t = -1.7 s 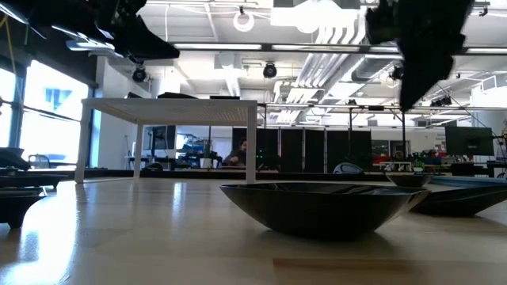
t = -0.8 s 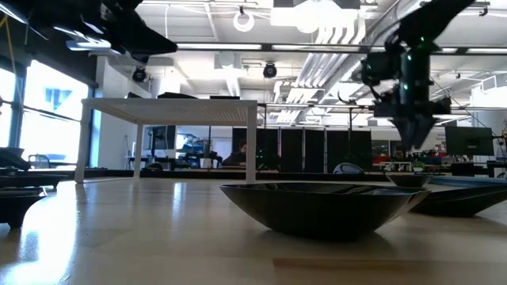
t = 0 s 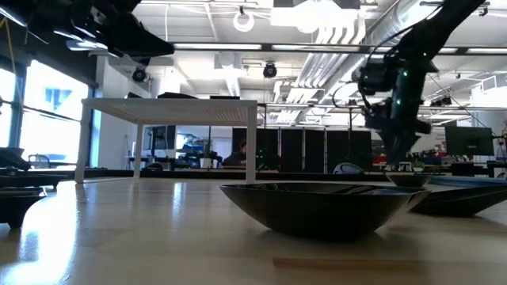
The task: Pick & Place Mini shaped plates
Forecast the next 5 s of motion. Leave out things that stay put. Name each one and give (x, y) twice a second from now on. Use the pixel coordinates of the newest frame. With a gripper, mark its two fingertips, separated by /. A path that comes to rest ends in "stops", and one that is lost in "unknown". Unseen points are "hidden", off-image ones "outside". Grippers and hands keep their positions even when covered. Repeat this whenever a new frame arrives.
small black round bowl: (409, 180) (409, 180) (411, 181) (415, 182) (399, 166) (356, 125) (312, 85) (273, 38) (251, 13) (242, 6) (239, 4)
robot's left gripper: (174, 48)/(174, 48) (175, 47)/(175, 47) (175, 48)/(175, 48) (175, 49)/(175, 49) (175, 48)/(175, 48) (175, 49)/(175, 49) (177, 54)/(177, 54) (196, 33)/(196, 27) (209, 7)/outside outside outside
robot's right gripper: (391, 165)/(398, 165) (391, 161)/(385, 159) (397, 176)/(388, 175) (408, 180)/(402, 180) (402, 171)/(402, 171) (372, 134)/(373, 134) (330, 95)/(330, 95) (287, 44)/(287, 44) (266, 15)/(266, 15) (261, 1)/(261, 1) outside

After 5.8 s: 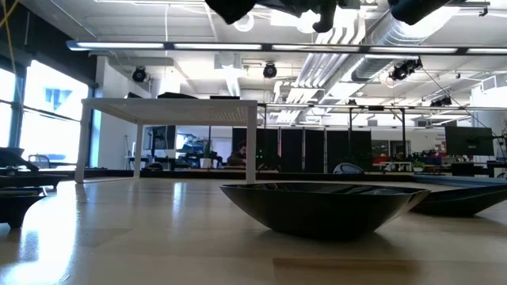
small black round bowl: (231, 2) (199, 11) (182, 64) (177, 85) (178, 93) stops
robot's left gripper: outside (183, 13)/(183, 13) (164, 64)/(164, 64) (162, 86)/(162, 86) (161, 93)/(161, 93) (158, 93)/(162, 89) (158, 88)/(158, 88) (157, 90)/(157, 90) (167, 98)/(167, 98) (173, 73)/(173, 73) (196, 47)/(196, 47)
robot's right gripper: outside (242, 12)/(250, 18) (236, 7)/(240, 11) (235, 6)/(239, 10) (235, 5)/(238, 9) (235, 5)/(238, 9) (236, 6)/(236, 7) (236, 6)/(236, 6) (236, 6)/(236, 6) (240, 16)/(240, 16) (309, 80)/(310, 81)

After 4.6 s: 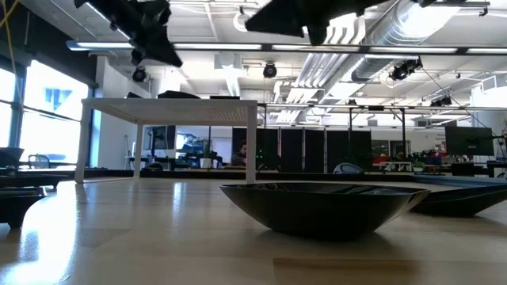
black teardrop-shaped dish: (459, 201) (459, 201) (459, 201) (461, 201) (456, 193) (333, 93) (276, 33) (260, 10) (256, 7) stops
robot's left gripper: (181, 66)/(181, 66) (195, 43)/(195, 43) (193, 37)/(193, 37) (192, 41)/(192, 41) (191, 47)/(191, 47) (195, 28)/(195, 28) (200, 32)/(202, 26) (224, 4)/outside (238, 8)/outside outside outside
robot's right gripper: (245, 25)/(245, 25) (328, 88)/(329, 93) (470, 143)/(462, 153) (496, 197)/(489, 205) (496, 209)/(496, 209) (356, 113)/(356, 113) (272, 38)/(272, 38) (262, 28)/(262, 28) (260, 13)/(261, 13) stops

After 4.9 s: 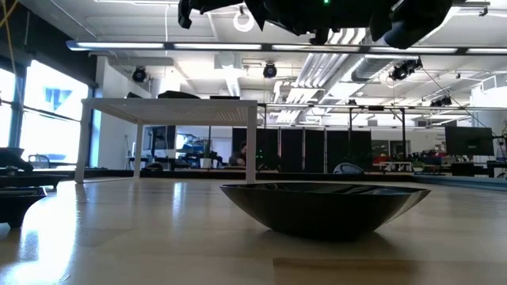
black teardrop-shaped dish: (256, 4) (250, 3) (231, 4) (175, 45) (143, 67) (137, 85) (135, 97) stops
robot's left gripper: outside (242, 1)/(242, 1) (224, 0)/(224, 0) (171, 48)/(171, 48) (136, 64)/(136, 64) (127, 88)/(127, 88) (125, 98)/(126, 97) (122, 82)/(131, 79) (127, 86)/(128, 86) (177, 50)/(177, 50) (171, 38)/(171, 38)
robot's right gripper: (259, 13)/(259, 13) (257, 15)/(259, 16) (249, 44)/(262, 53) (245, 50)/(255, 56) (242, 36)/(247, 42) (241, 33)/(246, 39) (241, 35)/(246, 41) (241, 36)/(246, 41) (242, 43)/(246, 47) (257, 61)/(258, 61) (289, 87)/(290, 88)

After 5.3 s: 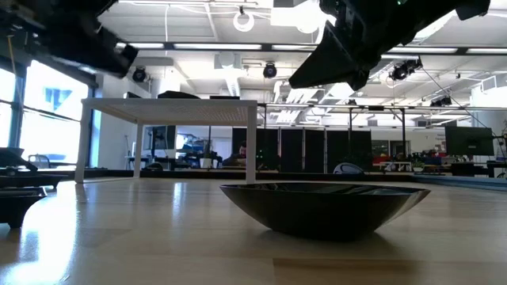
black square footed dish: (8, 208) (8, 208) (8, 208) (8, 208) (8, 208) (11, 200) (135, 178) (166, 180) (165, 183) (164, 184) (163, 186)
robot's left gripper: (128, 68)/(127, 67) (41, 129)/(25, 121) (7, 160)/outside (4, 184)/outside outside outside (153, 161)/(153, 161) (158, 174)/(159, 174) (137, 158)/(136, 157) (158, 158)/(141, 163) (149, 185)/(142, 189)
robot's right gripper: (291, 85)/(291, 85) (292, 84)/(292, 85) (294, 83)/(294, 83) (297, 81)/(297, 81) (299, 79)/(298, 80) (299, 78)/(299, 79) (294, 79)/(293, 79) (285, 79)/(286, 79) stops

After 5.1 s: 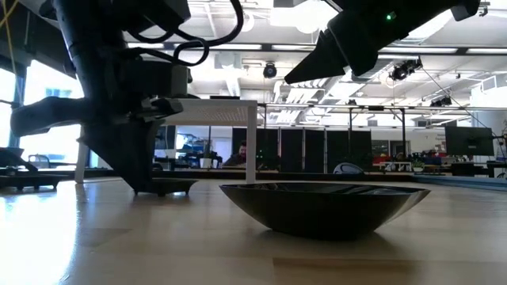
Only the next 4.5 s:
black square footed dish: (162, 186) (179, 128) (200, 82) (222, 70) (225, 86) (226, 92) stops
robot's left gripper: (149, 186)/(143, 189) (156, 156)/(156, 156) (203, 47)/(203, 47) (224, 67)/(224, 67) (225, 79)/(225, 79) (225, 83)/(225, 84) (223, 86)/(223, 88) (222, 85)/(222, 85) (214, 85)/(214, 86) (216, 76)/(215, 78)

